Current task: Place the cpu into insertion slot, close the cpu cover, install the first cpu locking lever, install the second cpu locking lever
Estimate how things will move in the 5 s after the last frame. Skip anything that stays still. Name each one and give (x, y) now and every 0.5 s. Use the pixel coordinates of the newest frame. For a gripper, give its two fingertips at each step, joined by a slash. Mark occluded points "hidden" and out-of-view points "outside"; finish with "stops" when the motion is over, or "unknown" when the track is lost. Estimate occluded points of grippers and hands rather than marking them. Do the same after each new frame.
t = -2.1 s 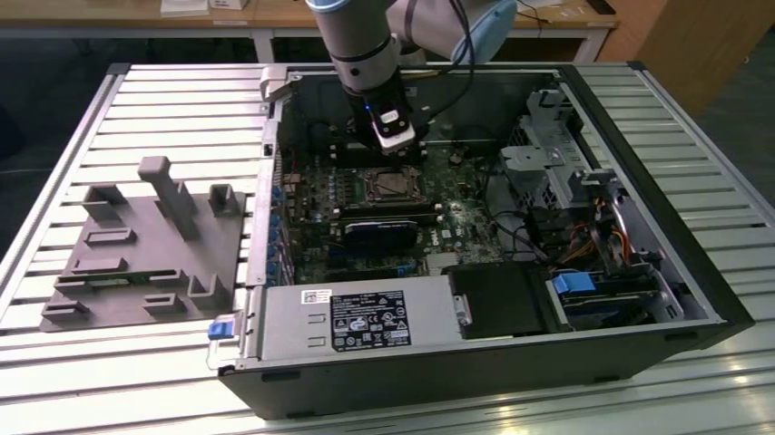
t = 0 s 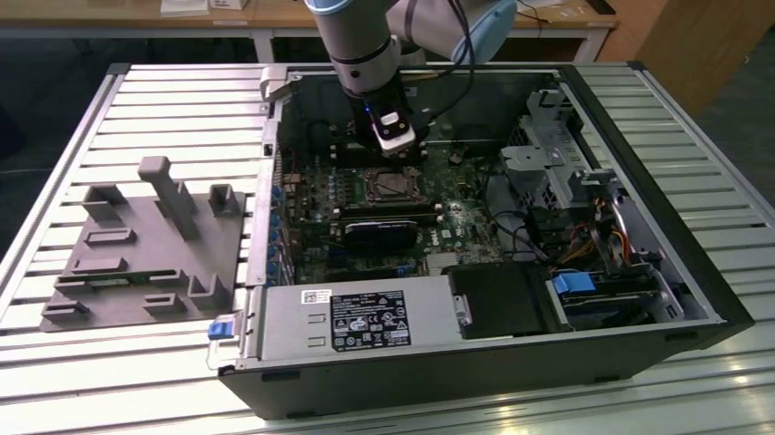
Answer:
gripper: (399, 169)/(399, 169) (399, 170)/(399, 170) (399, 170)/(399, 170) (399, 170)/(399, 170) (399, 170)/(399, 170) (399, 168)/(399, 168) (400, 162)/(400, 162) (401, 156)/(401, 156) (401, 154)/(401, 154) (400, 154)/(400, 154) (395, 156)/(395, 156)

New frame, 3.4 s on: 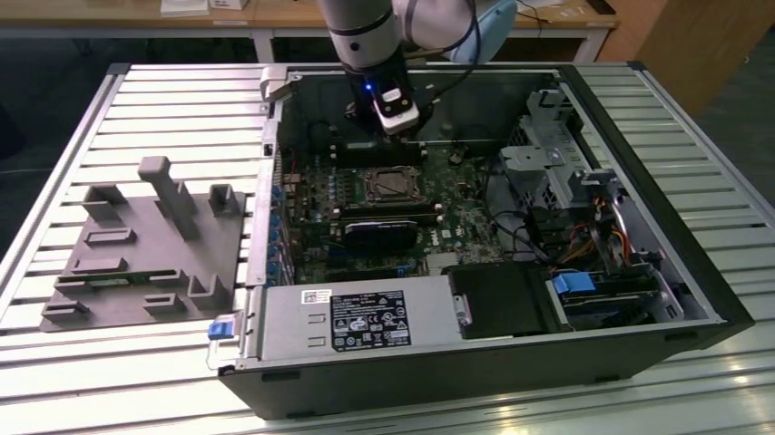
gripper: (401, 157)/(401, 157) (401, 154)/(401, 154) (401, 154)/(401, 154) (396, 156)/(396, 156) (390, 158)/(390, 158) (385, 159)/(385, 159) (384, 160)/(384, 160) (385, 162)/(384, 162) (387, 164)/(387, 164) (391, 166)/(391, 166) (394, 168)/(394, 168)

